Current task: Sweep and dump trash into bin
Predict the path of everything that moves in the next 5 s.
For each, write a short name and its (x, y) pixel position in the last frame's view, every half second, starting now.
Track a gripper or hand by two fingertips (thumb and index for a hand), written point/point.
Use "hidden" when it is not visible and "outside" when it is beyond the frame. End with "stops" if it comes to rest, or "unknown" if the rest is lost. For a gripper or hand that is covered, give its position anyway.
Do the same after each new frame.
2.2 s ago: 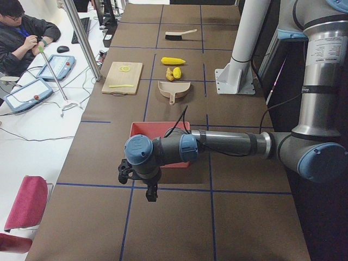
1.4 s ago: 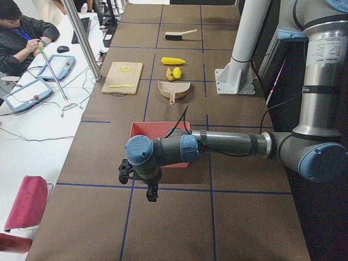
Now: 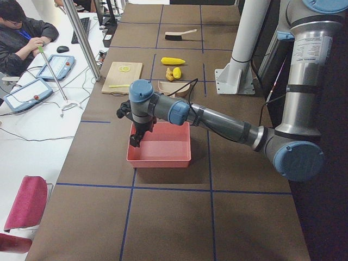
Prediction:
robot's left gripper: (137, 142)/(149, 129) (130, 118)/(145, 108) (142, 105)/(156, 99) (154, 93)/(168, 90) (163, 93)/(177, 91) (163, 92)/(177, 92) (160, 96)/(173, 96) (164, 98)/(177, 98) (165, 99)/(178, 99) (165, 100)/(178, 100) (170, 102)/(175, 102)
robot's right gripper: outside outside outside (167, 1)/outside (167, 1)/outside (168, 3)/outside (167, 3)/outside (168, 7)/(170, 3) (169, 13)/(171, 8) (169, 15)/(171, 11) (170, 16)/(172, 11)

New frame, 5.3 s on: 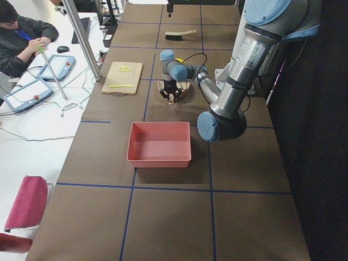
hand brush with black bristles: (177, 35) (177, 35) (177, 35) (177, 35) (177, 35) (177, 35) (178, 34) (178, 34) (178, 35) (177, 36) (178, 43)
robot's right gripper: (170, 16)/(172, 11) (171, 16)/(173, 12) (176, 21)/(178, 16) (183, 29)/(185, 24) (187, 34)/(189, 29) (188, 36)/(190, 30) (189, 35)/(190, 32) (189, 34)/(190, 32) (189, 34)/(190, 32) (189, 37)/(190, 35) (191, 45)/(191, 43)

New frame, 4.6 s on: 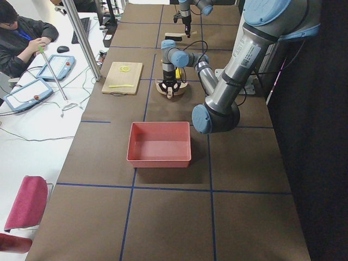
beige dustpan: (171, 87) (173, 87) (174, 88) (174, 88) (174, 88) (174, 88) (174, 88) (175, 87) (176, 85) (177, 83) (175, 80)
hand brush with black bristles: (177, 36) (178, 46) (179, 54) (179, 58) (180, 62) (180, 66) (179, 71) (177, 73) (173, 71) (170, 65) (166, 55)
yellow corn cob: (173, 61) (173, 61) (173, 62) (174, 67) (175, 71) (175, 75) (175, 79) (174, 80) (174, 81) (174, 80) (172, 77)
yellow lemon-shaped toy: (177, 73) (177, 73) (178, 73) (179, 75) (180, 76) (181, 79) (183, 82) (182, 83) (182, 82) (184, 81) (184, 79)
hand on the left: (42, 40)/(46, 43) (42, 40)/(46, 43) (42, 40)/(46, 43) (42, 40)/(46, 43) (42, 40)/(46, 43) (42, 40)/(46, 43) (42, 40)/(46, 43) (41, 40)/(44, 43) (40, 40)/(42, 42) (38, 41)/(39, 40) (36, 41)/(37, 40)
robot's right gripper: (190, 39)/(190, 37) (191, 47)/(191, 45) (192, 53)/(192, 50) (191, 60)/(191, 57) (193, 65)/(193, 62) (194, 71)/(194, 68) (193, 74)/(193, 71) (193, 75)/(192, 73) (189, 71)/(189, 69) (186, 65)/(186, 63) (183, 56)/(183, 54)

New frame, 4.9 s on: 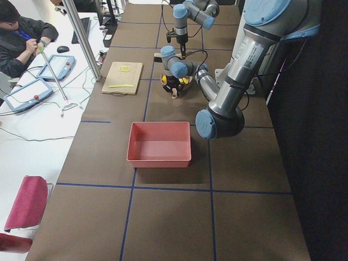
beige dustpan: (176, 81) (167, 75) (163, 83) (160, 94) (156, 109) (154, 131) (152, 147) (151, 153) (153, 152) (155, 152) (153, 139)
hand brush with black bristles: (167, 57) (163, 45) (164, 35) (165, 28) (166, 27) stops
yellow corn cob: (174, 78) (164, 70) (159, 76) (154, 87) (150, 101) (149, 122) (148, 138) (148, 145) (149, 147) stops
yellow lemon-shaped toy: (184, 79) hidden hidden hidden hidden (163, 132) (163, 140) (164, 144) (166, 143) (168, 141) (168, 139)
tan ginger root: hidden (160, 75) (158, 83) (155, 95) (154, 111) (153, 135) (152, 150) hidden hidden hidden hidden
robot's left gripper: (173, 94)/(177, 94) (167, 89)/(172, 89) (163, 94)/(168, 94) (165, 111)/(170, 110) (166, 133)/(172, 131) (172, 156)/(178, 152) (171, 170)/(177, 167) (171, 173)/(177, 171) (171, 170)/(178, 168) (169, 161)/(176, 160) (169, 155)/(176, 154)
robot's right gripper: (183, 57)/(183, 55) (179, 49)/(179, 47) (179, 35)/(179, 33) (180, 29)/(180, 27) (181, 28)/(181, 25) stops

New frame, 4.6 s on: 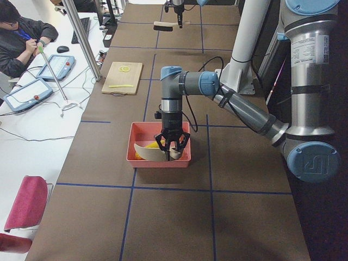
beige dustpan: (155, 152) (152, 135) (152, 117) (155, 99) (159, 91) (164, 89) (166, 89) (169, 89) (171, 89) stops
hand brush with black bristles: (167, 26) (169, 26) (172, 26) (175, 29) (177, 31) stops
robot's left gripper: (169, 161)/(176, 160) (167, 150)/(174, 150) (158, 128)/(165, 127) (158, 111)/(165, 111) (164, 104)/(170, 104) (166, 101)/(172, 100) (165, 101)/(171, 100) (166, 102)/(171, 102) (168, 100)/(173, 100) (167, 100)/(172, 100) (170, 101)/(175, 101)
robot's right gripper: (181, 27)/(181, 25) (183, 26)/(183, 24) (185, 27)/(185, 25) (188, 29)/(189, 28) (191, 31)/(192, 29) (192, 31)/(192, 29) (190, 30)/(191, 26) (182, 24)/(184, 19) (175, 20)/(177, 15) stops

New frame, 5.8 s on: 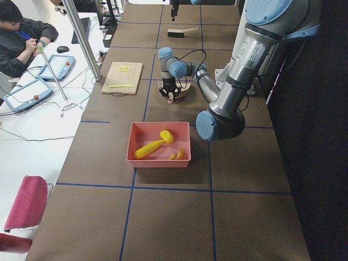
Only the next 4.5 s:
robot's left gripper: (170, 101)/(174, 101) (166, 100)/(178, 100) (163, 94)/(177, 93) (151, 96)/(164, 92) (133, 126)/(145, 117) (141, 156)/(148, 140) (145, 177)/(149, 159) (150, 182)/(152, 163) (155, 195)/(157, 175) (153, 194)/(155, 175)
robot's right gripper: (173, 20)/(176, 15) (173, 20)/(176, 15) (173, 20)/(176, 15) (173, 20)/(175, 15) (171, 20)/(173, 15) (171, 12)/(172, 7) (176, 6)/(176, 1) (178, 3)/outside stops

